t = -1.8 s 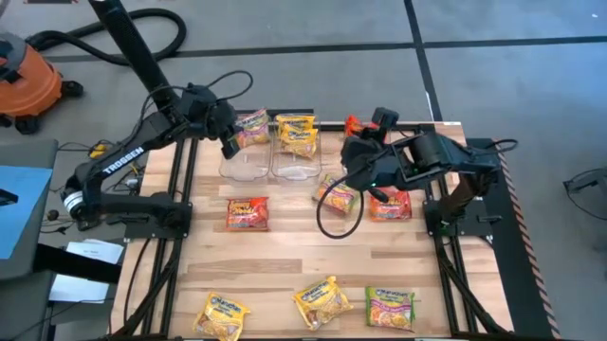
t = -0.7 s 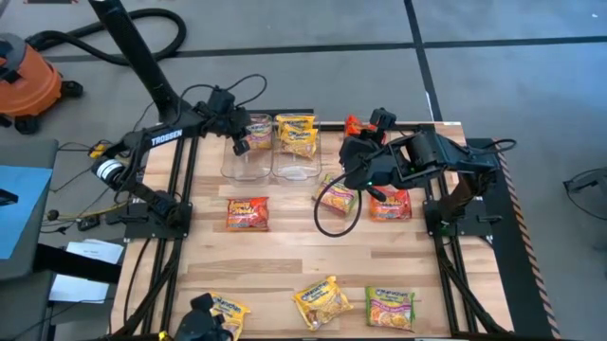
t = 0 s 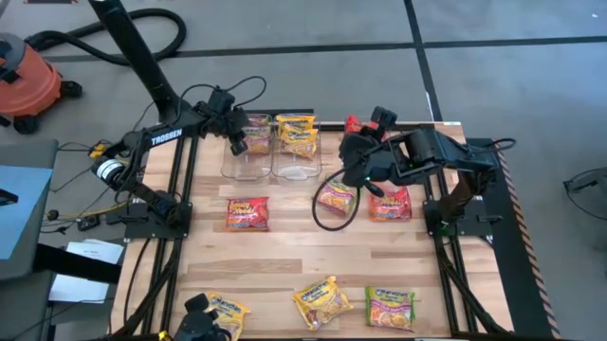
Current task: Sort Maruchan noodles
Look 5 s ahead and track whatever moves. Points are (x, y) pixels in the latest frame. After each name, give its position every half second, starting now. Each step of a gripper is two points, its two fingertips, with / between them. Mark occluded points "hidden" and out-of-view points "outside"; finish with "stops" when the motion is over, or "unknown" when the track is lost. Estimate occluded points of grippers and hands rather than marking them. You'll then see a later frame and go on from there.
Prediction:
robot's left gripper: (244, 130)/(246, 135) (240, 130)/(244, 137) (244, 124)/(248, 131) (255, 144)/(258, 150) (254, 156)/(256, 163) (257, 166)/(259, 173) (259, 169)/(262, 176) stops
robot's right gripper: (348, 138)/(351, 130) (347, 138)/(351, 130) (346, 142)/(349, 134) (342, 179)/(342, 171) (348, 215)/(348, 198) (346, 252)/(341, 234) (341, 288)/(334, 271) (333, 309)/(325, 292) (326, 310)/(319, 294) (326, 310)/(320, 295) (321, 294)/(321, 292)

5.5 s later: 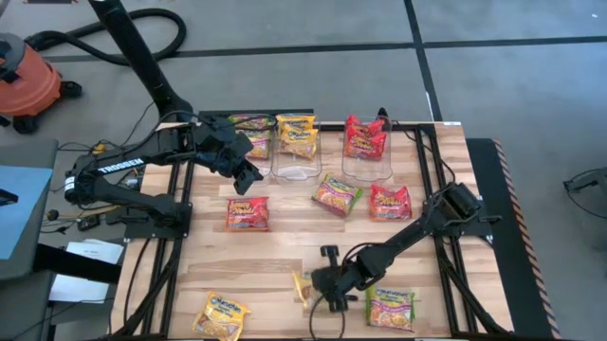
yellow noodle packet: (315, 289) (309, 233) (303, 180) (298, 150) (296, 149) (297, 144) (300, 145) (301, 150) (302, 152) (302, 153) (301, 161)
robot's right gripper: (317, 281)/(317, 281) (307, 237)/(307, 236) (304, 180)/(304, 179) (300, 148)/(300, 148) (295, 148)/(295, 148) (297, 141)/(297, 140) (302, 143)/(302, 143) (303, 156)/(303, 152) (302, 157)/(302, 152) (301, 153)/(300, 148) (301, 169)/(300, 163)

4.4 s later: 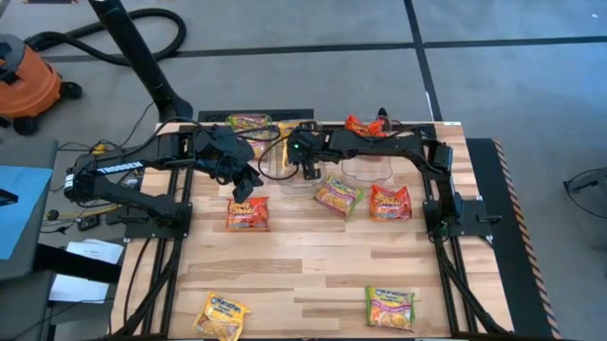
yellow noodle packet: (302, 152) (301, 160) (301, 168) stops
green and pink noodle packet: (339, 196) (339, 196) (339, 196) (339, 196) (339, 196) (339, 196) (339, 196) (339, 197) (340, 201) (336, 213) hidden
orange shop vacuum: (23, 81) (23, 81) (23, 81) (23, 81) (23, 81) (25, 83) (24, 86) (22, 89) (15, 88) (6, 79) hidden
robot's left gripper: (260, 175)/(263, 183) (259, 176)/(262, 184) (259, 173)/(262, 181) (254, 167)/(257, 176) (250, 156)/(254, 165) (246, 149)/(250, 157) (242, 151)/(247, 160) (242, 151)/(247, 160) (242, 151)/(247, 160) (244, 156)/(249, 164) (247, 165)/(251, 173)
robot's right gripper: (300, 153)/(300, 147) (300, 172)/(299, 166) (309, 164)/(309, 159) (340, 175)/(339, 170) (339, 187)/(341, 176) (340, 215)/(345, 201) (336, 216)/(343, 203) (339, 211)/(346, 199) (338, 210)/(340, 208) (334, 219)/(334, 219) (331, 224)/(331, 224)

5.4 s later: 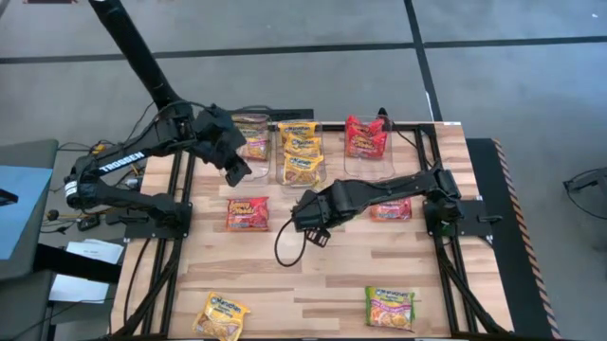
green and pink noodle packet: hidden (300, 170) (281, 166) (277, 164) (275, 162) (271, 162) (269, 164) (269, 162) (269, 161) (262, 152) (253, 142)
robot's left gripper: (248, 165)/(252, 171) (249, 156)/(254, 158) (253, 155)/(258, 156) (254, 152)/(259, 153) (258, 149)/(261, 150) (258, 152)/(261, 153) (260, 155)/(261, 156) (261, 154)/(261, 154) (261, 153)/(261, 153) (259, 146)/(259, 146) (253, 131)/(253, 131)
robot's right gripper: (326, 214)/(326, 214) (312, 184)/(312, 184) (290, 173)/(290, 173) (293, 171)/(293, 171) (288, 171)/(288, 171) (281, 170)/(281, 170) (276, 169)/(276, 169) (277, 168)/(277, 166) (277, 168)/(279, 162) (275, 169)/(280, 157) (279, 142)/(283, 130)

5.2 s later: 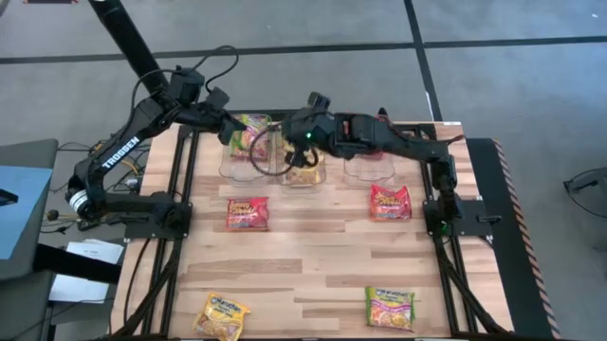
green and pink noodle packet: (249, 137) (250, 138) (252, 140) (253, 146) (252, 153) (251, 157) stops
robot's left gripper: (246, 126)/(246, 126) (250, 130)/(250, 130) (250, 135)/(250, 135) (243, 142)/(243, 142) (238, 148)/(241, 150) (235, 151)/(241, 154) (232, 149)/(237, 153) (234, 131)/(240, 135) (241, 125)/(245, 130) (242, 137)/(245, 144) (242, 141)/(244, 149)
robot's right gripper: (287, 127)/(292, 116) (307, 110)/(312, 100) (313, 107)/(318, 97) (316, 110)/(321, 99) (317, 110)/(320, 99) (319, 111)/(322, 100) (321, 113)/(323, 102) (329, 128)/(332, 117) (326, 156)/(331, 147) (340, 200)/(343, 190) (389, 223)/(394, 214)

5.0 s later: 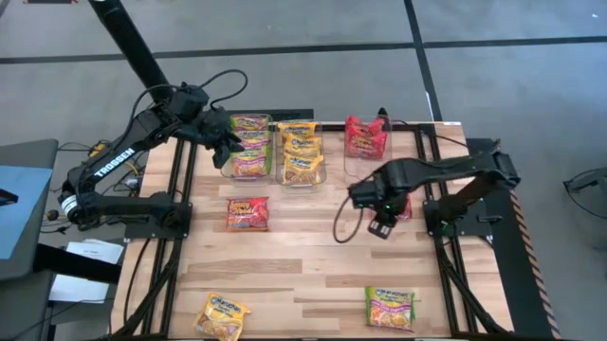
red noodle packet: (390, 203) (390, 203) (390, 203) (391, 205) (392, 207) (380, 210) (370, 201) (361, 189) (361, 172) (364, 153) (366, 138)
robot's right gripper: (389, 223)/(394, 214) (401, 233)/(405, 224) (400, 221)/(403, 212) (398, 222)/(402, 214) (400, 222)/(400, 221) (393, 225)/(393, 225) (382, 233)/(382, 233) (372, 210)/(372, 209) (382, 156)/(383, 155) (381, 141)/(381, 141) (378, 150)/(378, 150)

